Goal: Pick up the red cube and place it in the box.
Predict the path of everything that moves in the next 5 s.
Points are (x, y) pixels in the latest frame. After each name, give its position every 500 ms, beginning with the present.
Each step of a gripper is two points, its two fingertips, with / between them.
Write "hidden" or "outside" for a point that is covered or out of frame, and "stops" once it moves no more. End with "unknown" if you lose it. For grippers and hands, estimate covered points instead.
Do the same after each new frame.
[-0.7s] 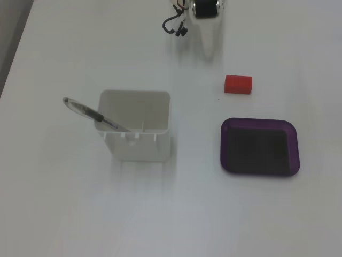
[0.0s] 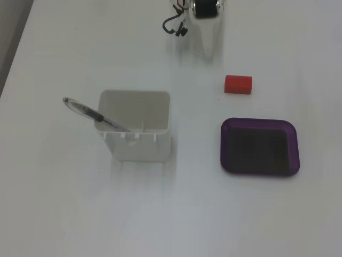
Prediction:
red cube: (238, 85) (238, 85) (238, 85) (238, 85) (238, 85) (238, 85) (238, 85) (238, 85) (238, 85) (253, 77) (287, 77)
gripper: (207, 51)/(207, 51) (207, 51)/(207, 51) (208, 51)/(208, 51) (213, 54)/(213, 54) (223, 49)/(223, 49) (231, 70)/(226, 87) (247, 62)/(245, 80) (238, 70)/(235, 87) (240, 75)/(238, 87) (239, 73)/(239, 77) (300, 62)/(302, 65)

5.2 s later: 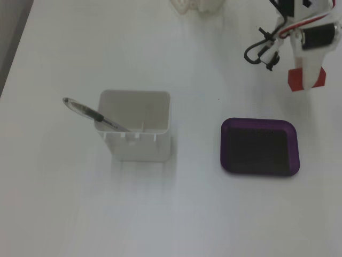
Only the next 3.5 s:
red cube: (307, 79) (279, 122) (274, 127) (271, 129) (268, 133) stops
gripper: (305, 77)/(307, 81) (276, 122)/(277, 126) (269, 121)/(269, 126) (267, 123)/(267, 127) (267, 123)/(268, 134) (273, 112)/(275, 126) (270, 48)/(273, 60) (236, 30)/(237, 39)

